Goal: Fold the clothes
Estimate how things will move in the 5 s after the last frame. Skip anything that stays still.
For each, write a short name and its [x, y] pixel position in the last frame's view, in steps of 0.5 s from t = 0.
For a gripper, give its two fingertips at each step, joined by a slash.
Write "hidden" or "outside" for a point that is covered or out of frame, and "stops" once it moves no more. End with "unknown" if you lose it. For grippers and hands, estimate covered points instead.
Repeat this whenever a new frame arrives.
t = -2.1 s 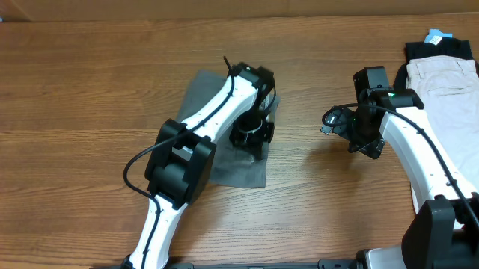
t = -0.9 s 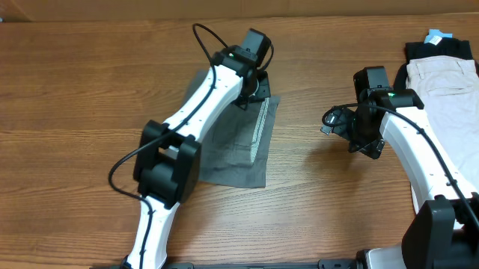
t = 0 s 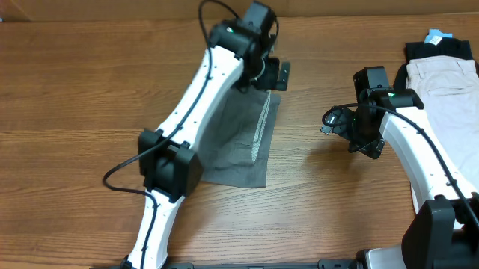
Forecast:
gray folded shorts: [224, 129] [224, 129] [224, 128] [227, 126] [230, 123] [158, 111] [86, 99] [85, 87] [90, 74] [88, 64] [69, 64]
robot's left gripper: [247, 83]/[282, 83] [169, 84]/[203, 82] [177, 117]/[201, 111] [189, 126]/[205, 122] [196, 113]/[197, 113] [139, 103]/[141, 100] [64, 131]/[63, 127] [86, 123]/[83, 111] [117, 97]/[117, 97] [96, 94]/[96, 93] [78, 90]/[78, 88]

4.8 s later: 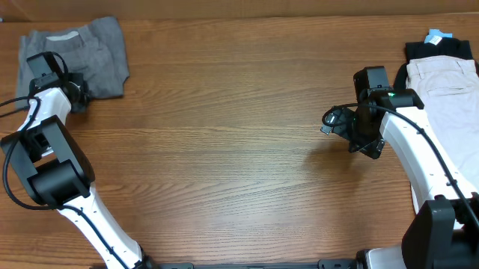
gray folded shorts: [72, 64] [64, 64] [61, 62] [64, 59] stops
robot's left gripper: [82, 92]/[81, 89] [67, 91]/[68, 88] [64, 90]/[65, 86] [67, 90]/[70, 78] [50, 109]/[59, 79] [32, 73]/[33, 73] [76, 92]/[76, 92] [80, 88]/[82, 85] [45, 75]/[45, 75] [43, 109]/[44, 109] [30, 89]/[30, 89]

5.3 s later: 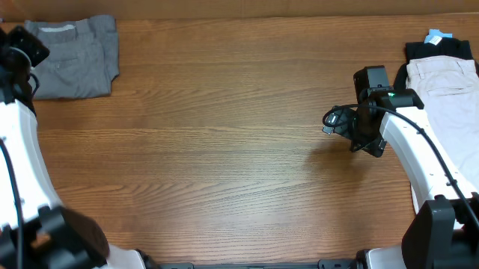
robot's left gripper: [29, 39]/[29, 39] [86, 43]/[109, 32] [95, 58]/[132, 40] [95, 58]/[132, 40] [95, 58]/[132, 40] [95, 58]/[132, 40] [95, 58]/[132, 40] [95, 58]/[132, 40] [95, 58]/[132, 40] [95, 58]/[132, 40] [106, 102]/[142, 81]
robot's right gripper: [329, 131]/[363, 147] [315, 117]/[346, 134] [356, 122]/[394, 140] [365, 135]/[404, 153] [368, 134]/[406, 147] [348, 139]/[379, 144] [347, 146]/[377, 148] [345, 149]/[375, 153] stops

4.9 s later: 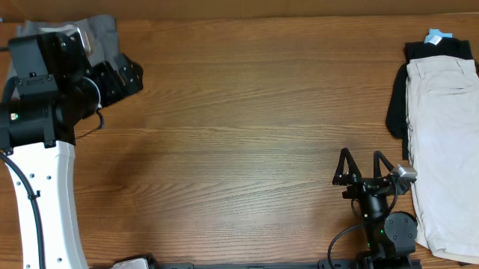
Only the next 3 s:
robot's left gripper: [105, 93]/[140, 72] [123, 130]/[163, 122] [130, 150]/[167, 148] [124, 161]/[161, 155] stops

